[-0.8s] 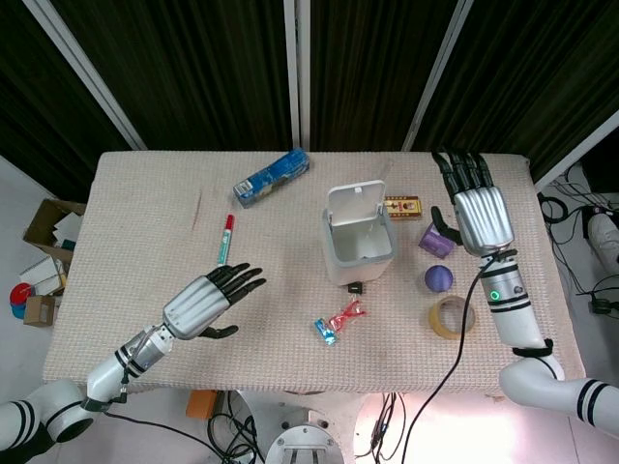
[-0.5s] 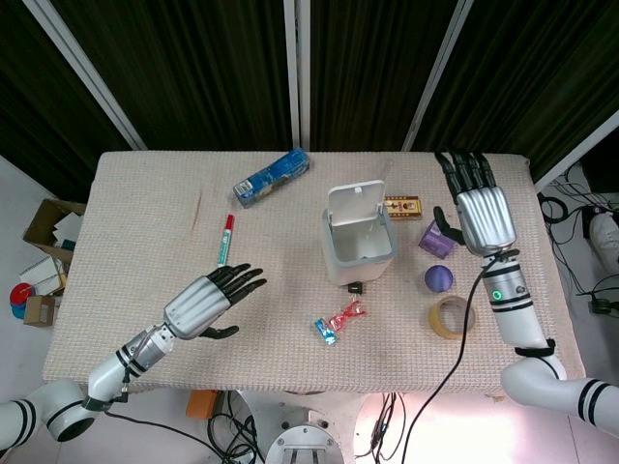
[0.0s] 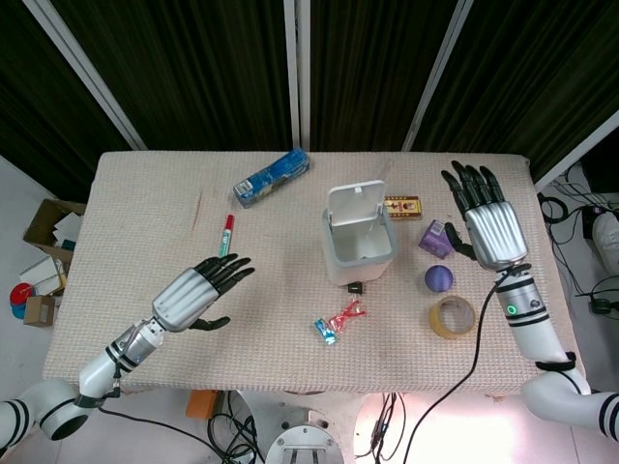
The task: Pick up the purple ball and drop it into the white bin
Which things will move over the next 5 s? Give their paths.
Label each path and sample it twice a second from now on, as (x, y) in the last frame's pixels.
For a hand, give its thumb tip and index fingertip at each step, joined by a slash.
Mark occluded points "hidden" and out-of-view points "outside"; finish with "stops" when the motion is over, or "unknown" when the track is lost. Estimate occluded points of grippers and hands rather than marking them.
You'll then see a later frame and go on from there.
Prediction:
purple ball: (438, 278) (438, 278) (438, 278) (438, 278) (438, 278) (438, 278) (438, 278) (438, 278) (437, 276) (435, 255) (411, 237)
left robot hand: (229, 319)/(254, 270) (176, 269)/(180, 210) (161, 270)/(162, 213) (158, 271)/(160, 214) (159, 272)/(161, 215) (158, 274)/(161, 218) (158, 275)/(161, 218) (160, 275)/(164, 219) (161, 276)/(164, 219) (160, 274)/(163, 218) (156, 273)/(158, 216)
right robot hand: (448, 223)/(443, 172) (484, 286)/(464, 242) (464, 293)/(446, 252) (460, 293)/(438, 252) (453, 292)/(430, 250) (449, 289)/(427, 255) (446, 288)/(428, 262) (445, 287)/(429, 264) (445, 286)/(431, 260) (444, 267)/(431, 239) (421, 251)/(408, 221)

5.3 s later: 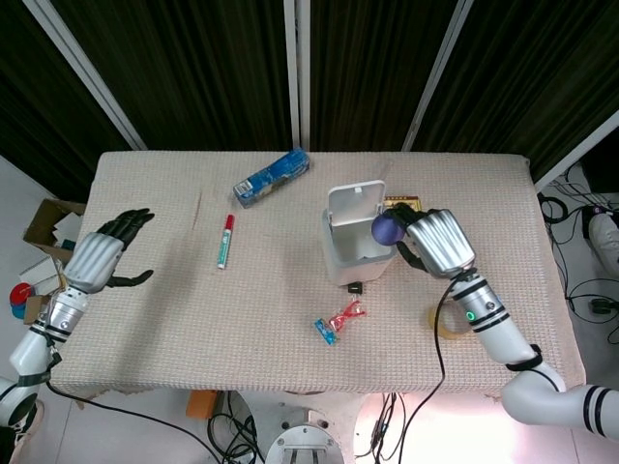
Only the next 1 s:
purple ball: (388, 229) (367, 234) (357, 240)
left robot hand: (152, 272)/(154, 215) (148, 272)/(149, 215) (139, 276)/(138, 218)
right robot hand: (399, 244)/(385, 214) (383, 252)/(366, 207) (432, 281)/(420, 223)

